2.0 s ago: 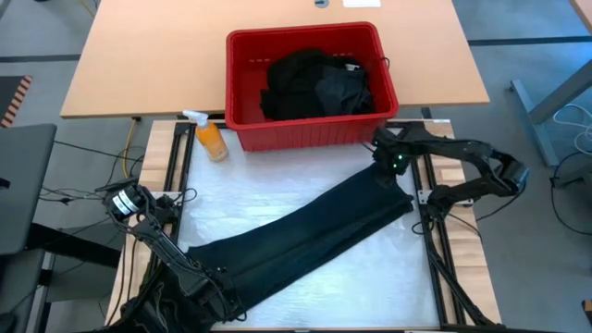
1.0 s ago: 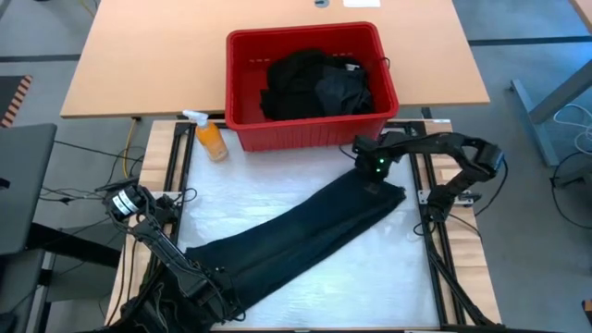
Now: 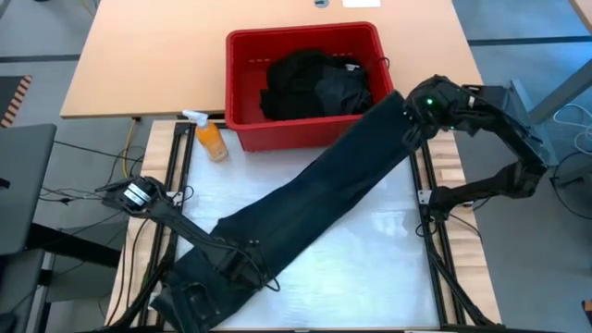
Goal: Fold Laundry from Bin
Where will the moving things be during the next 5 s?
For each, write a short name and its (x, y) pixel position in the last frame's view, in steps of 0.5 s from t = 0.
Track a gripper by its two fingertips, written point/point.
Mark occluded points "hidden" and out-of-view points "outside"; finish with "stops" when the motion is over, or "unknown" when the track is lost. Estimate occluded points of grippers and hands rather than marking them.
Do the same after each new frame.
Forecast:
dark blue jeans: (288, 218) (290, 216) (306, 206) (312, 205) (302, 220) (294, 230) (290, 233) (285, 237) stops
left gripper: (258, 259)/(250, 268) (299, 238)/(293, 249) (334, 217)/(332, 223) (341, 208)/(339, 215) (273, 214)/(271, 223) (231, 216)/(229, 225) (227, 211)/(224, 218) (222, 205)/(220, 212) (233, 235)/(232, 248) (246, 259)/(244, 275) (252, 270)/(249, 277)
right gripper: (405, 116)/(408, 120) (402, 108)/(404, 112) (401, 89)/(401, 94) (363, 92)/(364, 97) (306, 140)/(307, 146) (264, 182)/(266, 188) (248, 215)/(250, 221) (231, 248)/(234, 253) (274, 236)/(278, 248) (315, 226)/(319, 241) (317, 229)/(320, 237)

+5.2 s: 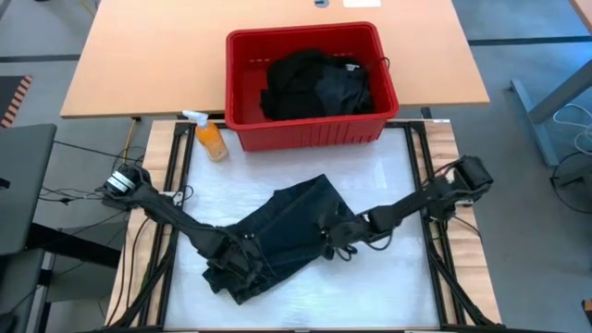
dark blue jeans: (284, 237) (277, 242) (272, 246) (270, 247) (269, 247) (268, 248) (270, 261) (272, 264) stops
left gripper: (254, 275)/(251, 278) (246, 291)/(242, 295) (234, 285)/(228, 290) (250, 241)/(243, 251) (260, 230)/(253, 242) (256, 235)/(251, 241) (253, 243)/(249, 248) stops
right gripper: (318, 230)/(320, 236) (313, 228)/(315, 233) (320, 228)/(322, 233) (319, 228)/(321, 234) (320, 229)/(322, 235) (327, 232)/(329, 238) (337, 261)/(340, 267) (334, 252)/(338, 257) (326, 231)/(333, 235) (323, 219)/(330, 222) (326, 220)/(331, 224)

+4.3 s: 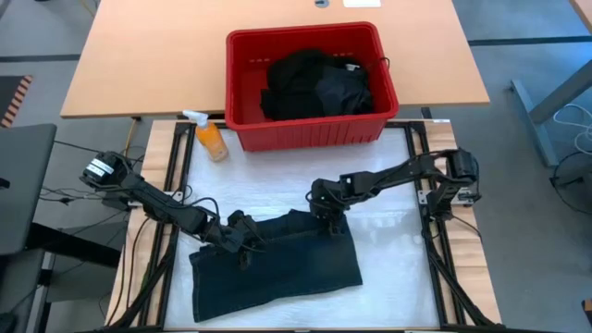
dark blue jeans: (274, 264) (274, 264) (275, 264) (278, 256) (277, 249) (276, 246) (278, 245) (278, 246) (278, 246) (276, 245) (267, 239)
left gripper: (253, 245)/(250, 250) (254, 246)/(250, 250) (254, 246)/(251, 251) (259, 240)/(256, 245) (264, 227)/(261, 232) (268, 223)/(262, 230) (268, 235)/(262, 243) (265, 255)/(260, 262) (263, 271)/(258, 278) (260, 270)/(254, 277) (254, 264)/(248, 270)
right gripper: (322, 218)/(329, 222) (325, 220)/(330, 223) (327, 221)/(332, 224) (329, 217)/(333, 220) (328, 215)/(332, 218) (326, 213)/(330, 216) (326, 212)/(329, 215) (326, 213)/(328, 217) (327, 213)/(329, 218) (333, 208)/(334, 214) (338, 215)/(340, 222)

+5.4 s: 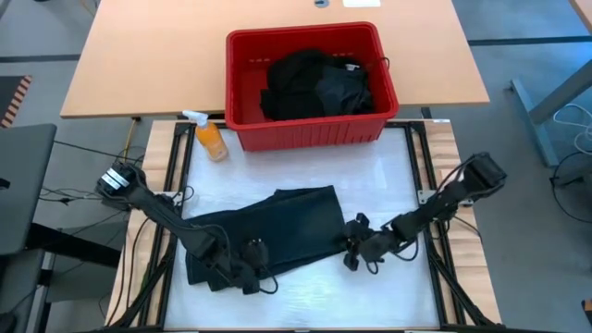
dark blue jeans: (267, 237) (267, 239) (267, 239) (267, 239) (267, 239) (267, 239) (267, 239) (267, 239) (268, 239) (273, 237) (284, 236)
left gripper: (264, 261)/(258, 268) (284, 240)/(279, 247) (286, 230)/(281, 239) (287, 252)/(283, 259) (285, 261)/(281, 266) (271, 260)/(268, 266) (257, 262)/(256, 268) (243, 265)/(246, 270) (240, 260)/(245, 265) (263, 248)/(264, 253) (283, 241)/(282, 246)
right gripper: (338, 239)/(340, 246) (341, 245)/(344, 253) (325, 243)/(327, 251) (316, 248)/(319, 255) (311, 230)/(313, 236) (310, 223)/(312, 230) (314, 218)/(316, 225) (319, 213)/(321, 220) (331, 210)/(334, 219) (336, 229)/(339, 236) (342, 256)/(344, 261)

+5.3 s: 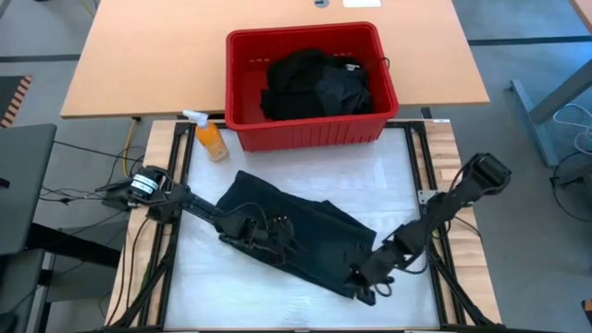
dark blue jeans: (296, 236) (296, 236) (296, 236) (296, 236) (296, 236) (301, 242) (305, 247) (308, 251) (309, 253) (311, 254) (313, 257)
left gripper: (291, 240)/(290, 245) (301, 240)/(299, 246) (302, 229)/(300, 235) (303, 223)/(302, 228) (303, 223)/(302, 228) (310, 233)/(308, 238) (316, 243)/(314, 249) (311, 250)/(310, 255) (300, 254)/(299, 259) (289, 258)/(288, 264) (312, 261)/(310, 267)
right gripper: (351, 275)/(353, 280) (359, 254)/(357, 265) (361, 246)/(357, 256) (367, 249)/(362, 258) (366, 251)/(361, 258) (370, 256)/(366, 262) (374, 261)/(371, 266) (375, 262)/(373, 267) (375, 262)/(372, 266) (375, 261)/(372, 265) (364, 253)/(361, 258)

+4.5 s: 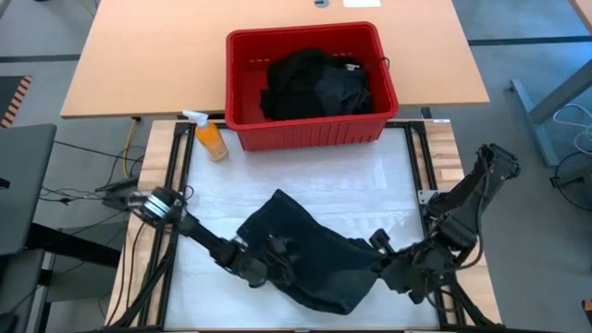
left gripper: (289, 258)/(288, 264) (312, 261)/(310, 267) (335, 265)/(333, 270) (296, 253)/(293, 262) (259, 243)/(254, 259) (269, 245)/(265, 258) (278, 248)/(275, 258) (288, 250)/(286, 257) (282, 249)/(280, 257) (269, 240)/(268, 252) (265, 232)/(265, 245)
right gripper: (375, 261)/(372, 265) (364, 253)/(361, 258) (352, 244)/(351, 250) (342, 234)/(340, 240) (341, 234)/(339, 240) (325, 233)/(325, 239) (309, 233)/(311, 238) (293, 232)/(297, 237) (287, 229)/(291, 233) stops

